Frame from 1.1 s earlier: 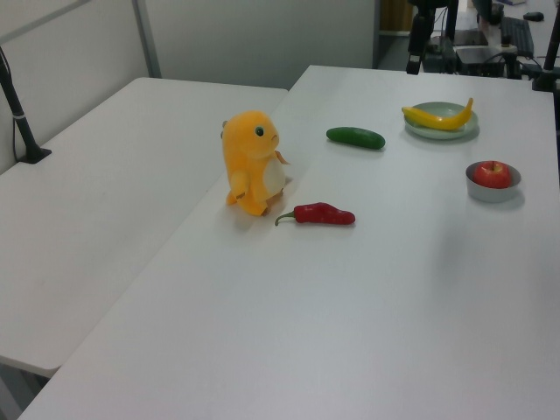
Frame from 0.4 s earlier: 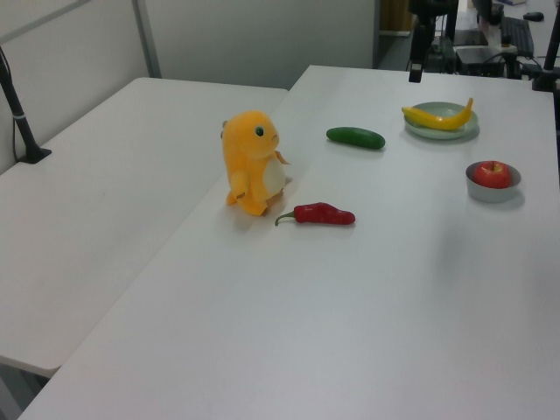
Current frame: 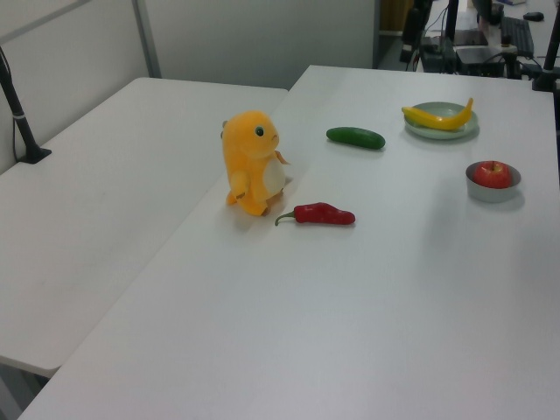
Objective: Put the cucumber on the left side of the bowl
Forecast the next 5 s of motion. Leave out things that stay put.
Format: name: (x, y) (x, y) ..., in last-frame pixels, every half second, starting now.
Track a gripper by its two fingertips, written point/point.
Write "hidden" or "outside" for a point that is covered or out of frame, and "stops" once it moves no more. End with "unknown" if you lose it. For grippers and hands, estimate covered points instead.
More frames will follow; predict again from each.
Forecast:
green cucumber: (355, 137) (355, 137) (355, 137) (355, 137) (355, 135) (359, 104) (406, 80) (471, 82) (502, 136) (485, 185) (477, 197)
gripper: (412, 49)/(404, 62) (396, 61)/(386, 75) (374, 114)/(364, 129) (369, 128)/(359, 145) (365, 135)/(360, 143) (362, 112)/(357, 121) (405, 56)/(402, 63) (478, 77)/(481, 81) (511, 133)/(514, 139) (493, 180)/(494, 189) (486, 196)/(486, 208)

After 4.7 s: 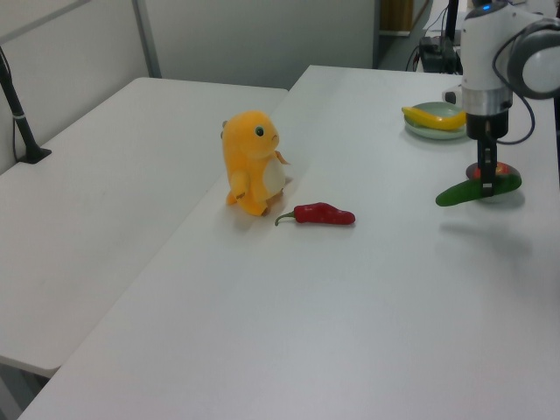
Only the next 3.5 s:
green cucumber: (479, 189) (477, 201) (477, 208) (479, 210) stops
gripper: (486, 184)/(486, 195) (483, 199)/(483, 211) (485, 205)/(486, 217) (488, 206)/(489, 219) (495, 193)/(495, 218) (479, 161)/(474, 184) (466, 89)/(457, 105) (460, 51)/(448, 61)

